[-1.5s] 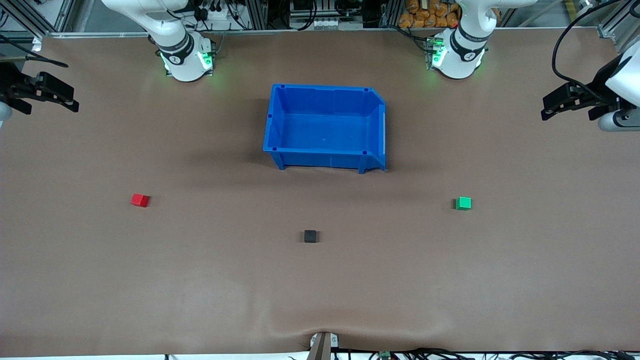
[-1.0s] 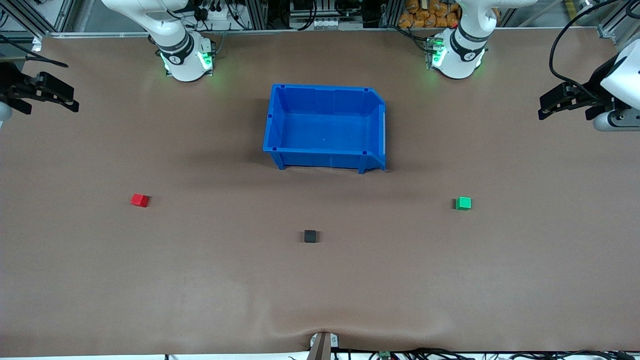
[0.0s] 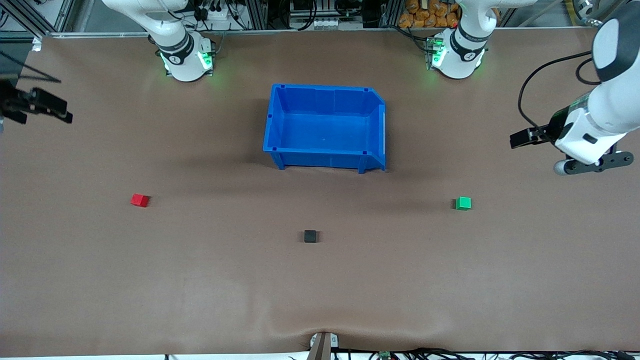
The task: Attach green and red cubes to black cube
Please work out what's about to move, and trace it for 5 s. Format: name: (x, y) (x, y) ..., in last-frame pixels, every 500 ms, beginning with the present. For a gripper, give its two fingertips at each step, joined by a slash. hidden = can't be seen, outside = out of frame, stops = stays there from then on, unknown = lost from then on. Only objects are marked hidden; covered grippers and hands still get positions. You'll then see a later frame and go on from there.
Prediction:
red cube: (140, 201) (140, 201) (140, 201) (140, 201) (174, 210) (208, 220) (239, 227) (265, 231) (290, 234) (299, 235) (299, 235)
green cube: (463, 203) (463, 203) (463, 203) (463, 203) (463, 204) (463, 205) (453, 208) (429, 216) (404, 224) (381, 229) (357, 229)
robot's left gripper: (516, 147)/(552, 140) (500, 166)/(532, 154) (486, 195)/(508, 176) (473, 213)/(481, 188) (470, 219)/(467, 194) (467, 220)/(464, 195) (465, 214)/(463, 203) (461, 225)/(458, 214) (416, 230)/(415, 218) (384, 236)/(382, 225) (357, 235)/(356, 224)
robot's right gripper: (27, 119)/(70, 118) (59, 172)/(94, 173) (105, 199)/(131, 201) (126, 203)/(144, 206) (137, 200)/(147, 202) (184, 206)/(190, 215) (254, 228)/(254, 240) (289, 229)/(288, 240) (296, 230)/(294, 241) (297, 227)/(295, 248) (241, 228)/(244, 257)

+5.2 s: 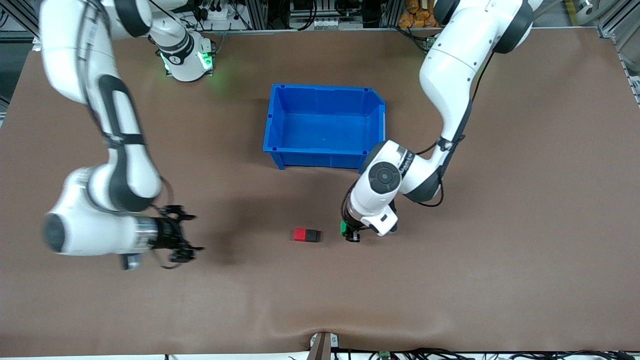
green cube: (346, 227) (337, 229) (328, 231) (326, 232) stops
robot's left gripper: (346, 233)/(346, 222) (332, 234)/(332, 223) (329, 237)/(328, 227) (327, 238)/(327, 228) (325, 239)/(325, 227) (326, 245)/(326, 220) (344, 251)/(349, 225) (414, 246)/(426, 218) (490, 208)/(512, 186) (540, 178)/(575, 169) (551, 155)/(593, 151)
robot's right gripper: (192, 218)/(199, 248) (96, 178)/(121, 199) (21, 128)/(58, 135) (46, 104)/(84, 105) (28, 105)/(69, 107) (18, 104)/(61, 105) (16, 105)/(60, 106) (13, 113)/(58, 112) stops

